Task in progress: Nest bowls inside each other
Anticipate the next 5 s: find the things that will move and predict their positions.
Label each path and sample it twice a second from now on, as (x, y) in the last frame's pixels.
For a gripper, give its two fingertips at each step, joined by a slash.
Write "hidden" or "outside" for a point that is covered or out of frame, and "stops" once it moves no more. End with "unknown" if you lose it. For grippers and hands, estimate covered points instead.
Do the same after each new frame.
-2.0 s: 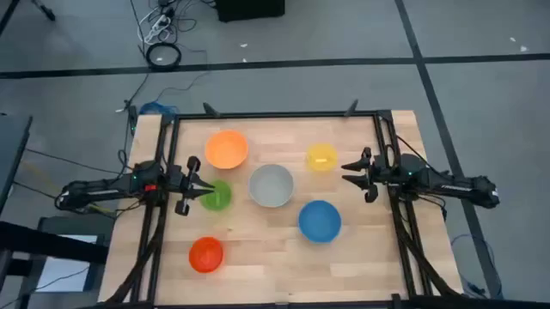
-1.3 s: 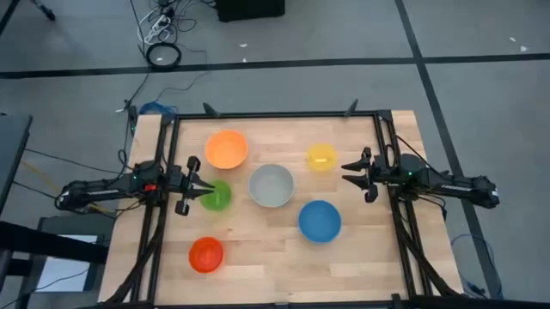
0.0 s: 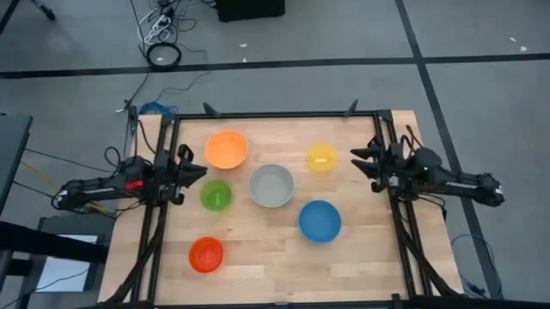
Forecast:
robot's left gripper: (209, 169)/(208, 172) (229, 152)/(230, 155) (245, 153)/(246, 156) (245, 151)/(246, 154) (244, 151)/(246, 153) (245, 151)/(246, 153) (241, 145)/(242, 148) (236, 138)/(238, 141) (234, 141)/(236, 144) (229, 142)/(231, 145) (228, 142)/(230, 145)
robot's right gripper: (352, 159)/(351, 151) (314, 144)/(317, 137) (291, 142)/(294, 136) (279, 129)/(282, 121) (280, 119)/(284, 112) (280, 121)/(284, 114) (285, 125)/(290, 118) (280, 143)/(285, 136) (254, 145)/(257, 138) (277, 159)/(279, 151) (277, 168)/(280, 156)

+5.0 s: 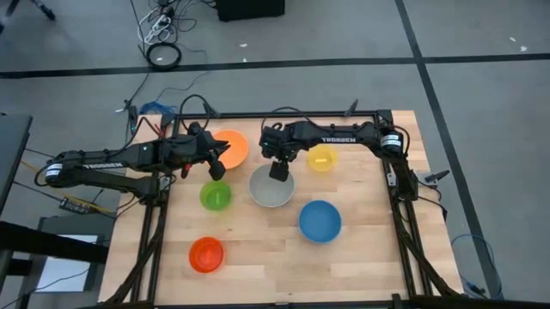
gray bowl: (272, 185) (272, 185) (259, 165) (247, 144) (237, 140) (231, 148) (228, 154) stops
robot's left gripper: (228, 142)/(230, 145) (228, 142)/(230, 145) (228, 142)/(230, 145) (233, 132)/(235, 135) (232, 123)/(234, 126) (233, 125)/(235, 128) (233, 126)/(235, 129) (232, 131)/(234, 134) (232, 135)/(233, 138) stops
robot's right gripper: (277, 168)/(280, 156) (276, 173)/(280, 162) (277, 165)/(277, 165) (257, 129)/(257, 129) (241, 123)/(241, 123) (232, 133)/(234, 130) (237, 128)/(242, 121) (261, 155)/(263, 146) (291, 182)/(292, 173) (320, 194)/(321, 185) (323, 205)/(325, 196)

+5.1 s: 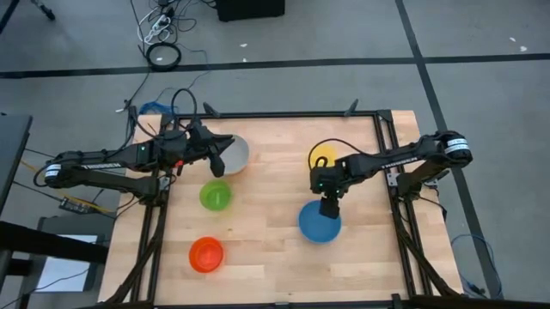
blue bowl: (320, 221) (313, 214) (283, 170) (251, 146) (228, 147) (229, 153) stops
robot's left gripper: (233, 136)/(234, 139) (233, 136)/(234, 139) (233, 128)/(235, 131) (233, 124)/(235, 127) (233, 126)/(235, 128) (233, 129)/(235, 132) (222, 138)/(224, 140) (212, 146)/(215, 148) (201, 157)/(203, 158) (200, 158)/(202, 160) (202, 170)/(204, 172)
robot's right gripper: (323, 206)/(325, 197) (319, 198)/(319, 198) (285, 144)/(285, 144) (251, 126)/(251, 126) (235, 130)/(235, 130) (235, 136)/(238, 130) (246, 144)/(249, 136) (261, 152)/(263, 143) (280, 159)/(282, 149) (311, 144)/(315, 135) (320, 151)/(325, 144)

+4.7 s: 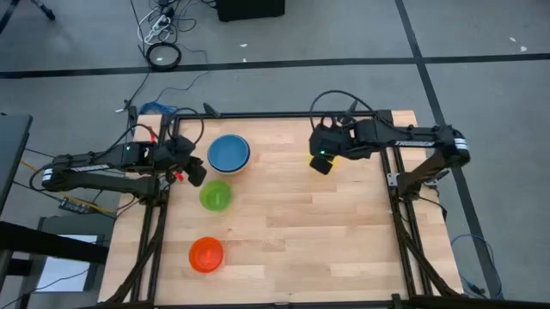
yellow bowl: (321, 158) (321, 158) (321, 158) (319, 156) (316, 154) (279, 145) (240, 144) (229, 152) stops
robot's left gripper: (201, 160)/(203, 162) (201, 177)/(203, 179) (212, 183)/(214, 184) (229, 178)/(230, 179) (230, 177)/(232, 179) (239, 162)/(240, 164) (232, 145)/(232, 148) (232, 145)/(232, 147) (229, 167)/(230, 169) (209, 180)/(211, 181) (201, 186)/(204, 187)
robot's right gripper: (320, 144)/(325, 136) (320, 154)/(326, 147) (320, 155)/(325, 148) (307, 162)/(312, 156) (307, 160)/(309, 158) (270, 153)/(270, 153) (236, 157)/(236, 157) (232, 165)/(232, 160) (255, 156)/(256, 149) (267, 155)/(269, 148) (272, 164)/(273, 156)

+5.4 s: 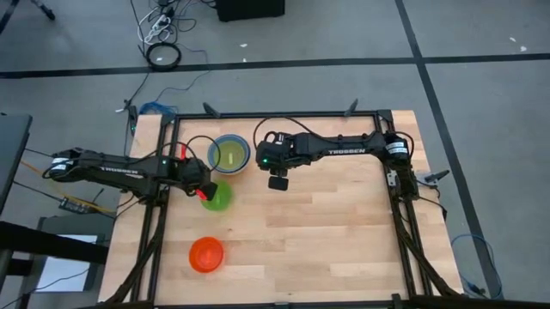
green bowl: (216, 196) (216, 196) (221, 195) (223, 175) (225, 156) (227, 147) (228, 153) stops
robot's left gripper: (200, 185)/(205, 188) (203, 188)/(208, 191) (212, 190)/(213, 190) (223, 182)/(223, 182) (218, 151)/(218, 151) (216, 135)/(216, 135) (220, 142)/(222, 144) (216, 143)/(221, 146) (204, 154)/(209, 158) (197, 198)/(201, 203) (200, 227)/(201, 234)
robot's right gripper: (273, 167)/(274, 159) (272, 166)/(273, 159) (269, 160)/(270, 153) (276, 160)/(277, 153) (284, 156)/(285, 148) (287, 157)/(289, 149) (288, 163)/(290, 156) (288, 165)/(290, 158) (295, 158)/(297, 151) (315, 146)/(319, 139) (316, 150)/(320, 144)

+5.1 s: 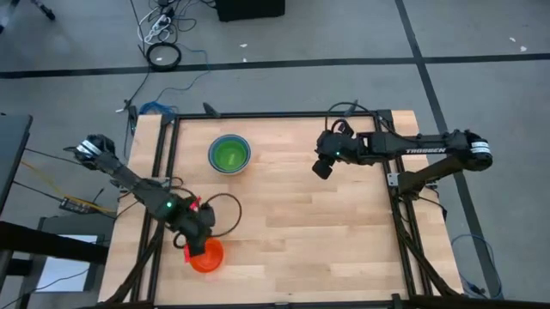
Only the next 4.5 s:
red bowl: (206, 255) (206, 255) (206, 255) (205, 257) (215, 230) (221, 194) (228, 157) (227, 148) (228, 152) (229, 154)
robot's left gripper: (201, 228)/(202, 235) (204, 234)/(205, 241) (203, 235)/(204, 242) (205, 241)/(205, 241) (212, 214)/(212, 214) (215, 166)/(215, 166) (219, 140)/(219, 140) (217, 136)/(217, 136) (216, 146)/(217, 147) (220, 143)/(224, 145)

